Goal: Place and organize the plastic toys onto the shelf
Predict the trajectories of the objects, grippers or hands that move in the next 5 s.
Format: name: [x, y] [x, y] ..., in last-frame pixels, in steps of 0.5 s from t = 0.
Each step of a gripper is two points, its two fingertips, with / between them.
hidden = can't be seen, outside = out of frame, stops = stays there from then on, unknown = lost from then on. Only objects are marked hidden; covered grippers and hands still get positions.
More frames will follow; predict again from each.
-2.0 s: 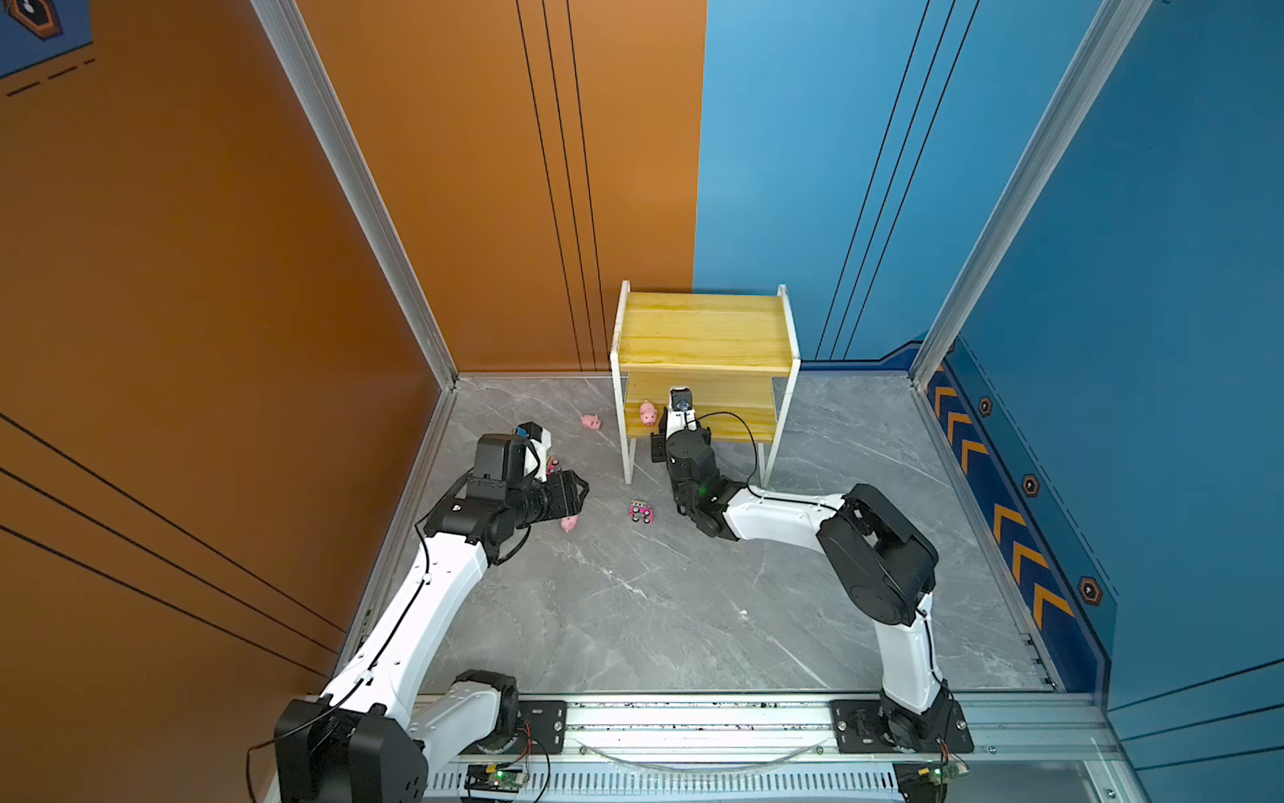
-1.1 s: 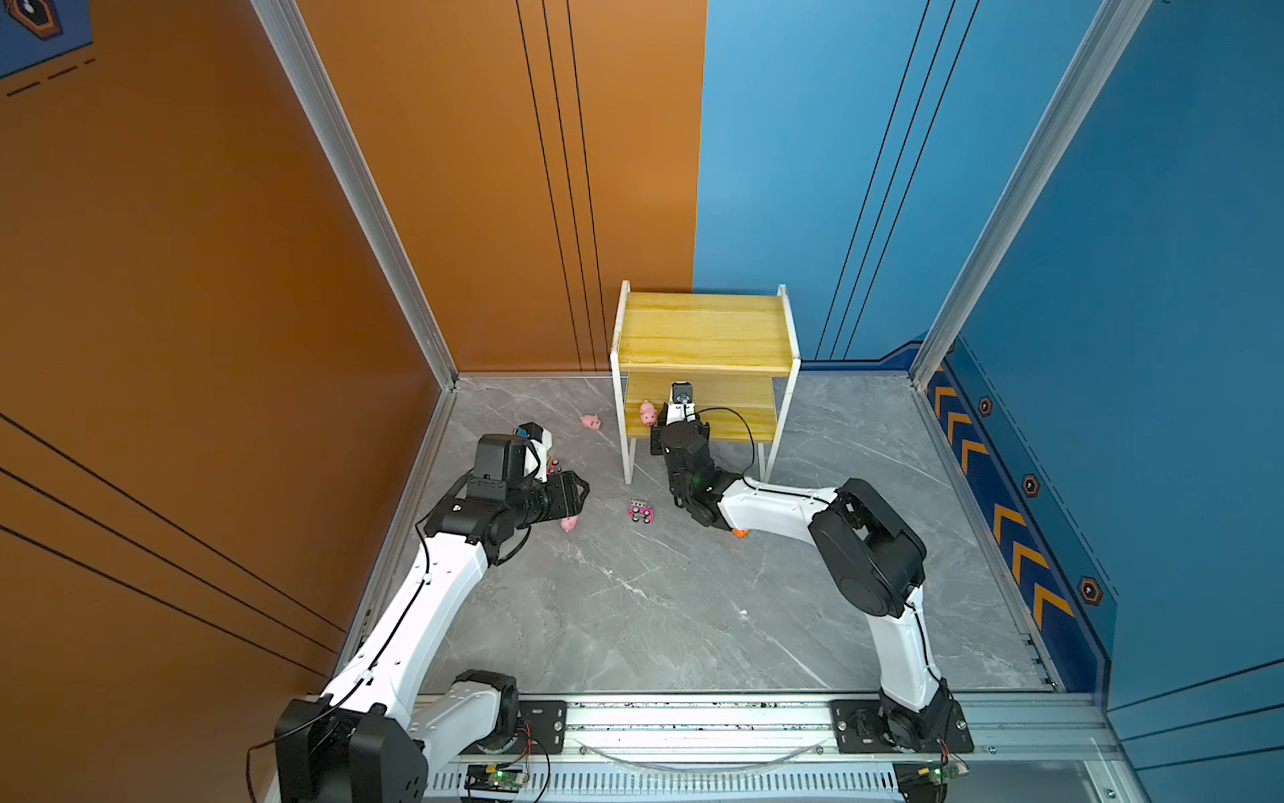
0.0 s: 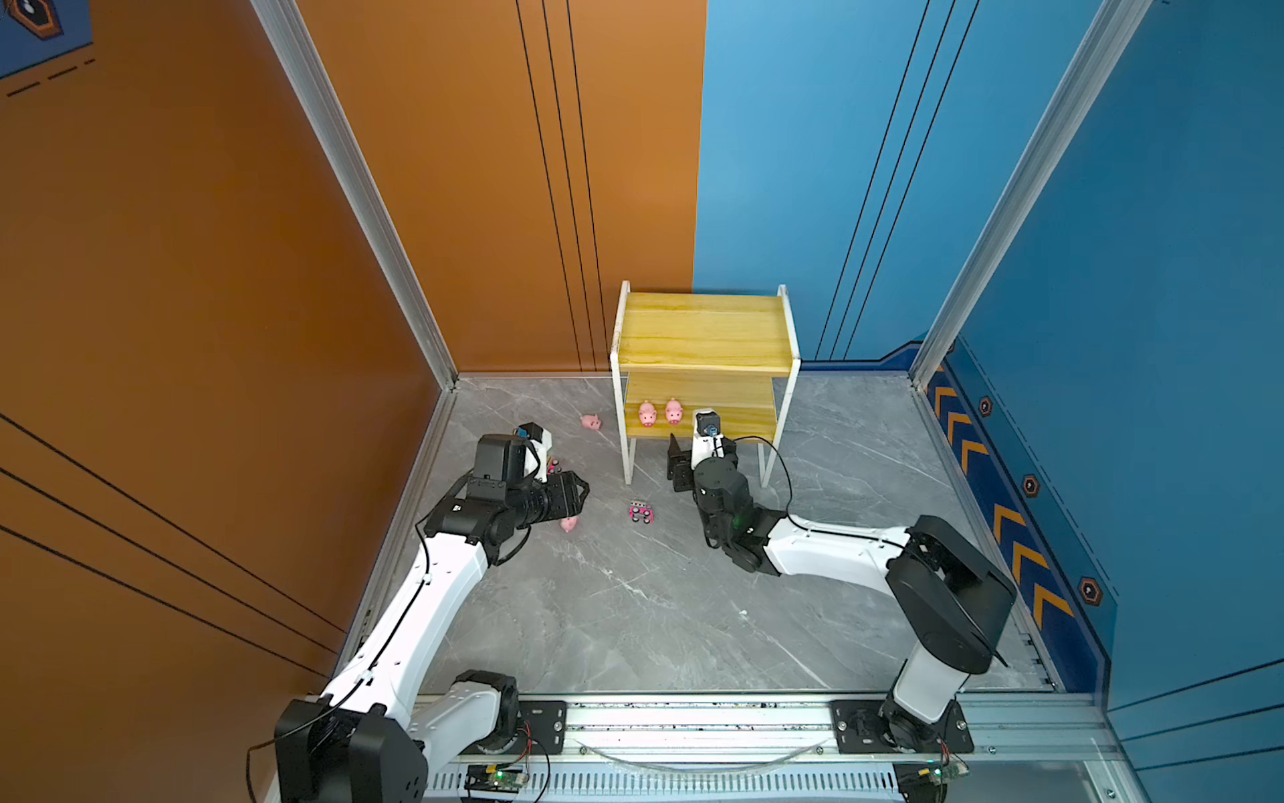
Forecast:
pink toy pig: [568, 522] [568, 522] [568, 522] [568, 522] [568, 522] [569, 514] [594, 515] [608, 511] [611, 506] stops
robot's left gripper: [560, 493]/[588, 488] [557, 498]/[586, 492] [554, 521]/[583, 514] [556, 506]/[584, 504] [558, 516]/[581, 515] [564, 513]/[575, 512] [591, 508]/[602, 504] [607, 507]/[615, 500] [609, 501]/[616, 492] stops
robot's right gripper: [673, 436]/[710, 431] [679, 482]/[712, 471] [671, 523]/[698, 507] [682, 524]/[705, 509] [676, 526]/[698, 510] [669, 525]/[692, 509] [618, 540]/[638, 519] [608, 524]/[629, 505] [604, 511]/[618, 498] stops

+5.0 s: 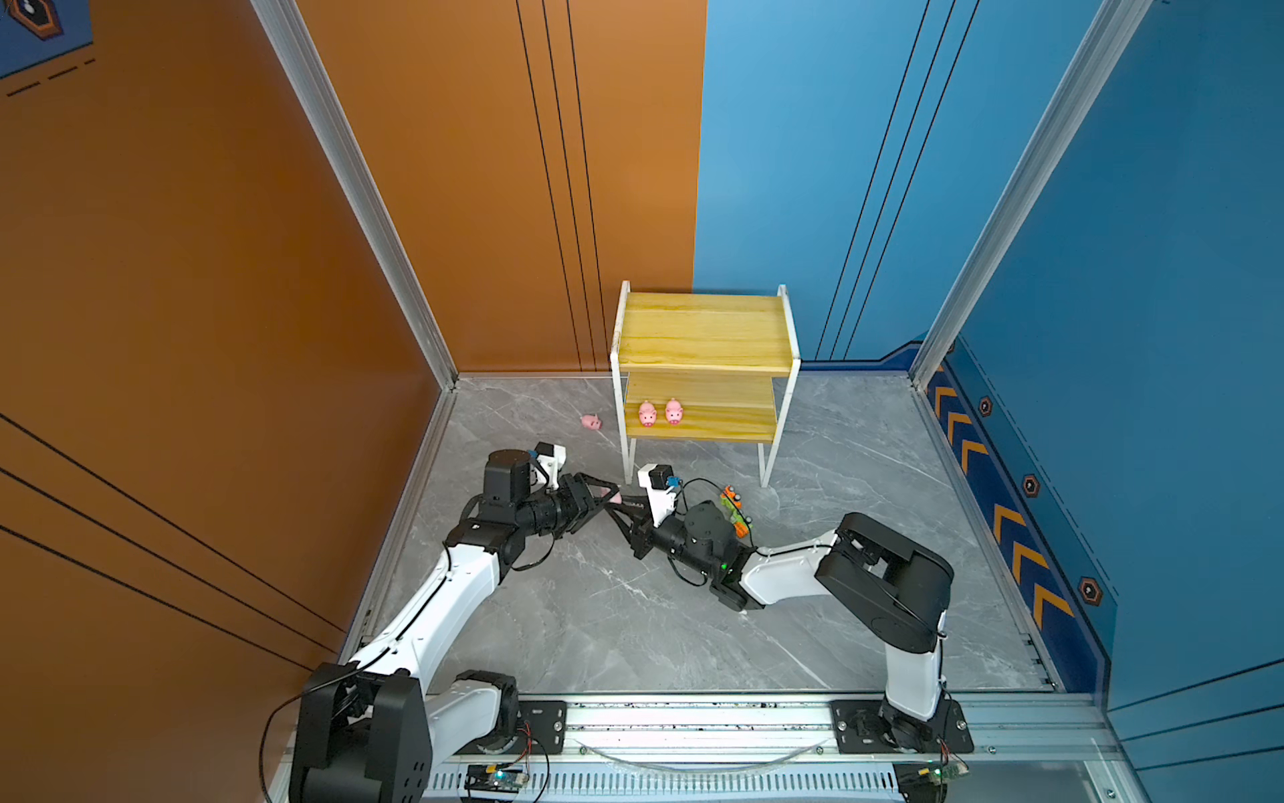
pink toy pig: [614, 498] [628, 520] hidden hidden hidden hidden hidden hidden hidden [682, 548] [674, 545]
robot's left gripper: [606, 501]/[617, 488] [597, 504]/[612, 489] [586, 495]/[603, 482] [579, 492]/[597, 479] [574, 490]/[592, 477] stops
robot's right gripper: [607, 505]/[614, 499] [627, 533]/[634, 525] [674, 563]/[682, 554] [688, 569]/[694, 559] [676, 587]/[688, 559] [674, 578]/[695, 547] [670, 572]/[697, 548] [675, 569]/[705, 549] [686, 573]/[716, 554] [697, 559]/[728, 543] [688, 543]/[718, 529]

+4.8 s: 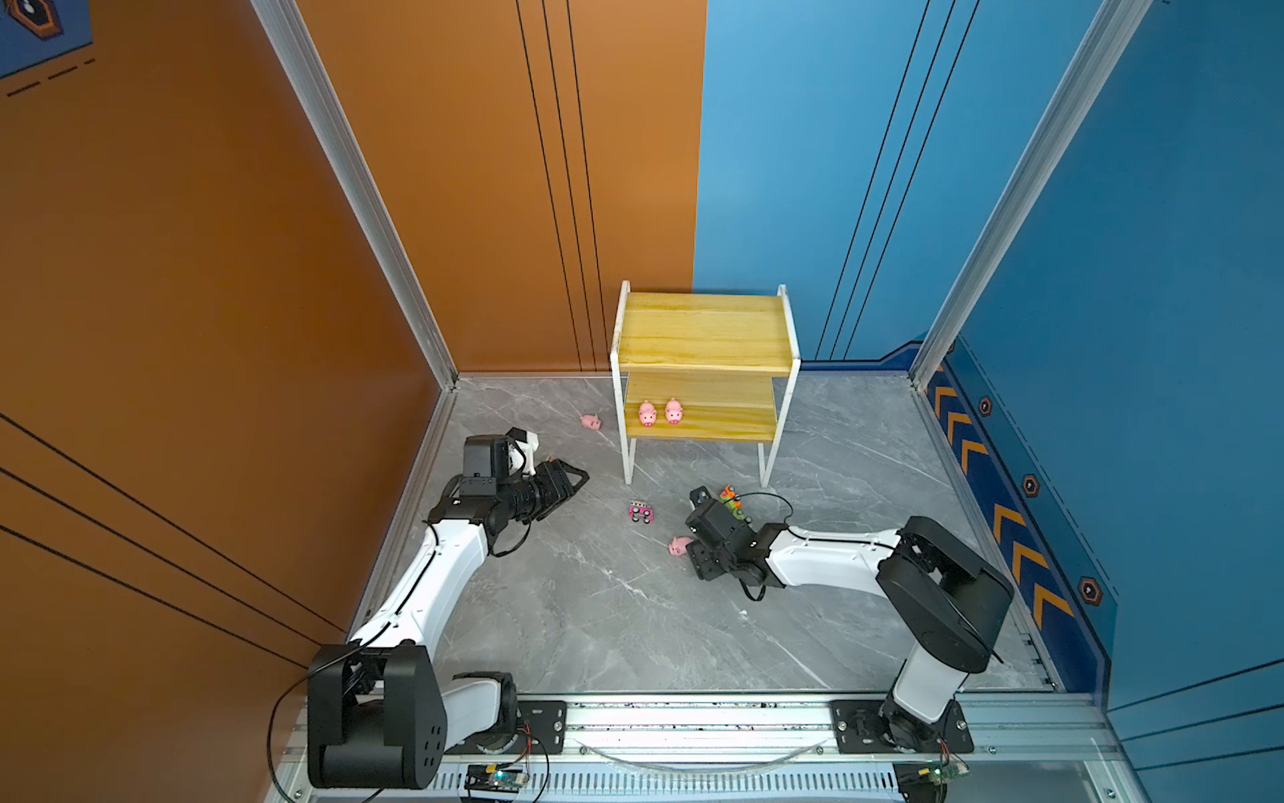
pink toy pig: [680, 546] [667, 544] [650, 547] [645, 549] [644, 550] [644, 548] [644, 544] [644, 540] hidden hidden hidden
robot's right gripper: [695, 552]/[725, 537] [677, 537]/[707, 524] [654, 537]/[683, 518] [657, 542]/[685, 520] [639, 542]/[671, 521] [634, 556]/[666, 539] [625, 545]/[654, 531] [630, 545]/[654, 535] [630, 546]/[643, 540] [679, 524]/[692, 518] [775, 524]/[790, 524]

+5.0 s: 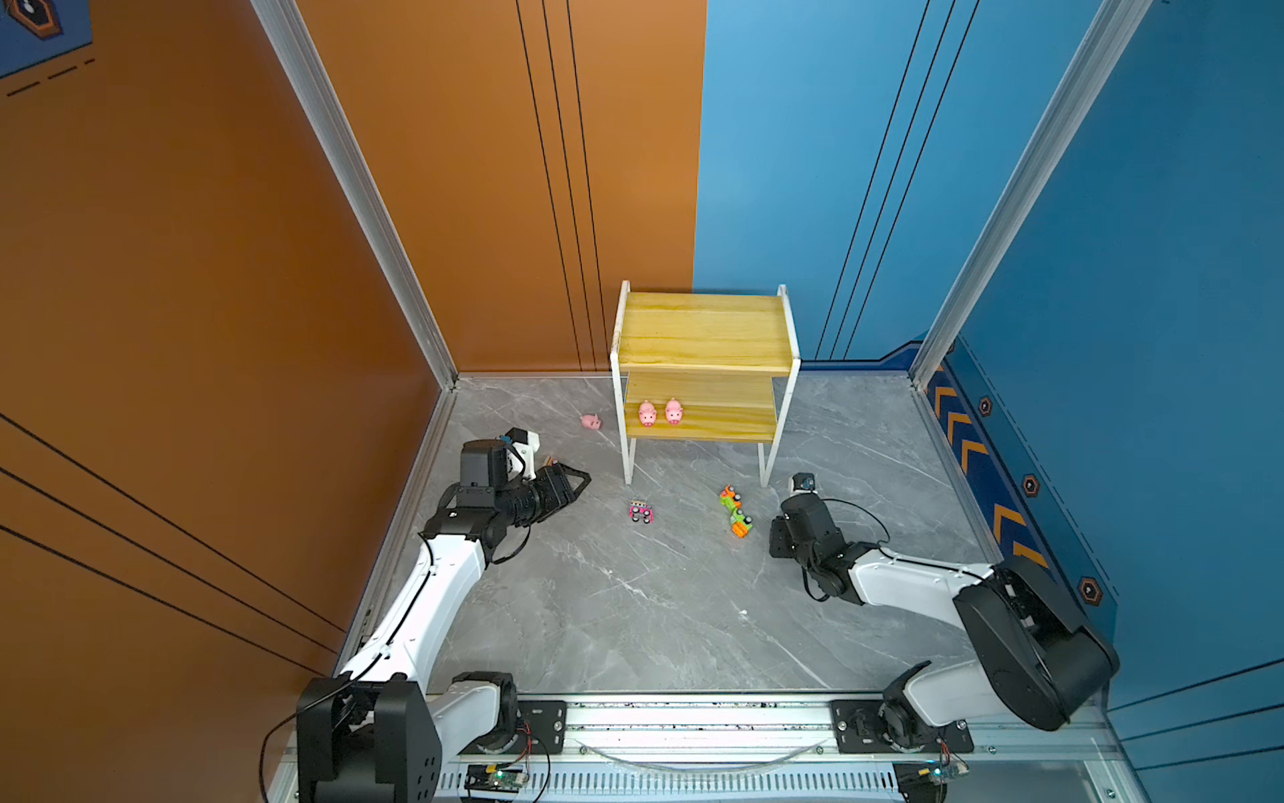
robot's right gripper: [775, 524]/[790, 524] [767, 525]/[792, 526] [765, 541]/[796, 540] [768, 557]/[798, 556] [770, 548]/[797, 548] [770, 541]/[790, 542] [774, 544]/[786, 544] [780, 538]/[797, 539] [776, 529]/[809, 534] [767, 532]/[800, 537] [764, 535]/[791, 539]

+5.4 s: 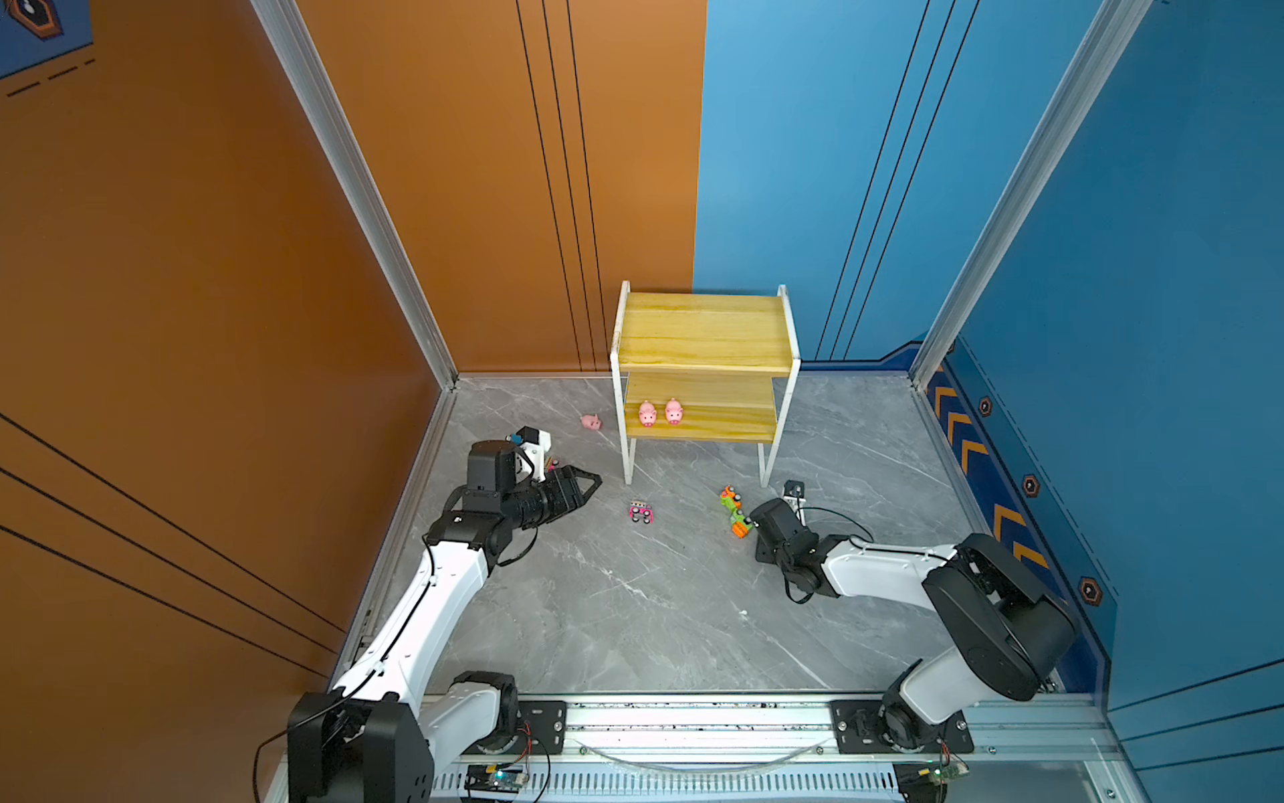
pink toy pig: hidden hidden [762, 488] [721, 441] hidden hidden hidden hidden [702, 414] stops
robot's left gripper: [581, 491]/[600, 480] [581, 491]/[600, 480] [581, 491]/[600, 480] [581, 491]/[600, 480] [581, 491]/[600, 480] [581, 491]/[600, 480] [581, 491]/[600, 480] [575, 489]/[594, 478] [560, 496]/[582, 485] [557, 456]/[583, 445] [560, 434]/[579, 419]
robot's right gripper: [768, 533]/[786, 536] [771, 528]/[782, 529] [754, 495]/[765, 495] [706, 445]/[717, 444] [694, 425]/[705, 423] [695, 418]/[706, 417] [693, 410]/[715, 409] [695, 417]/[728, 415] [706, 473]/[745, 464] [737, 533]/[774, 519] [740, 522]/[775, 511]

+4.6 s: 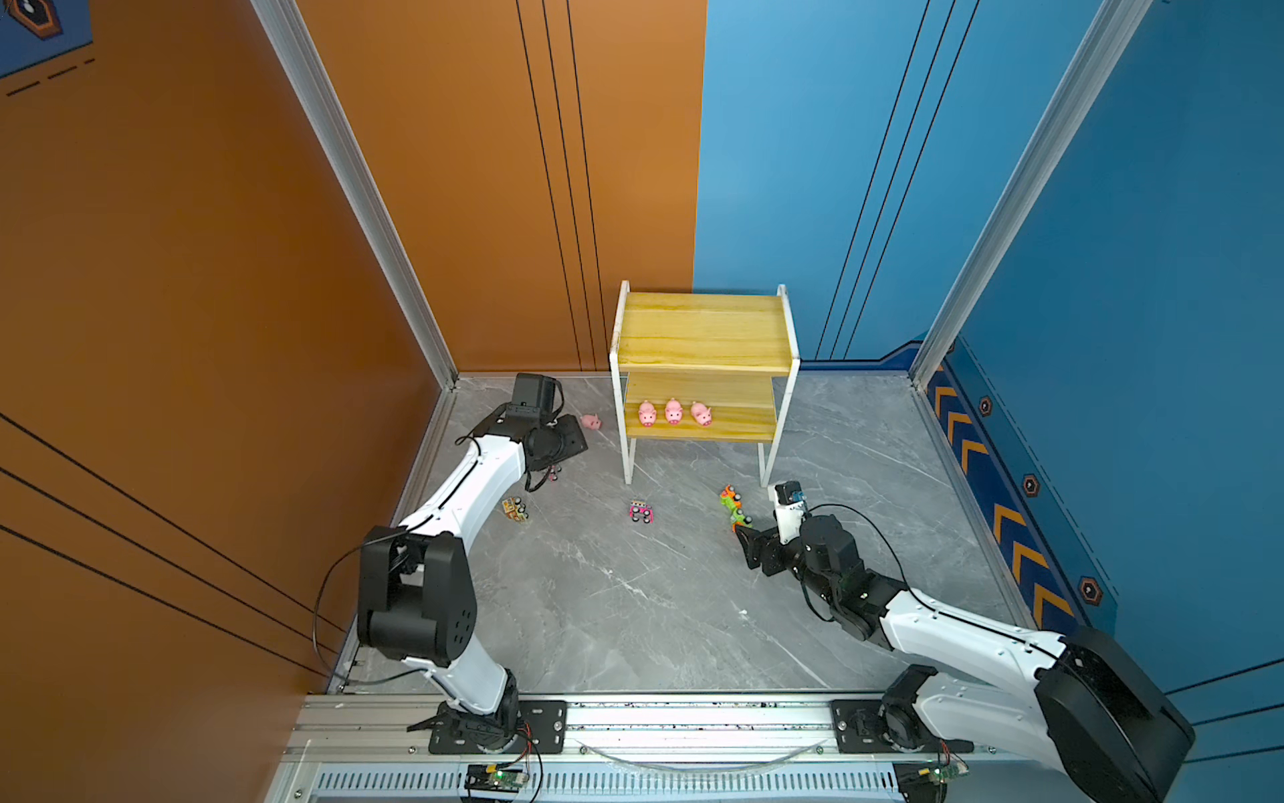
pink toy pig: [590, 422] [590, 422] [590, 422] [590, 422] [591, 422] [591, 423] [592, 422] [571, 420] [623, 476] [681, 536] [699, 555]
robot's left gripper: [557, 450]/[582, 438] [560, 431]/[579, 415] [569, 417]/[586, 399] [575, 426]/[591, 408] [578, 429]/[593, 412] [582, 425]/[590, 414] [582, 423]/[588, 417] [562, 418]/[568, 412] [593, 486]/[601, 481] [685, 528]/[695, 528] [697, 540]/[708, 541]
robot's right gripper: [736, 528]/[772, 515] [740, 523]/[776, 512] [741, 526]/[776, 515] [741, 527]/[775, 517] [740, 528]/[775, 518] [741, 528]/[776, 518] [741, 528]/[775, 518] [742, 525]/[775, 515] [755, 506]/[790, 500] [772, 513]/[809, 510] [772, 528]/[809, 524]

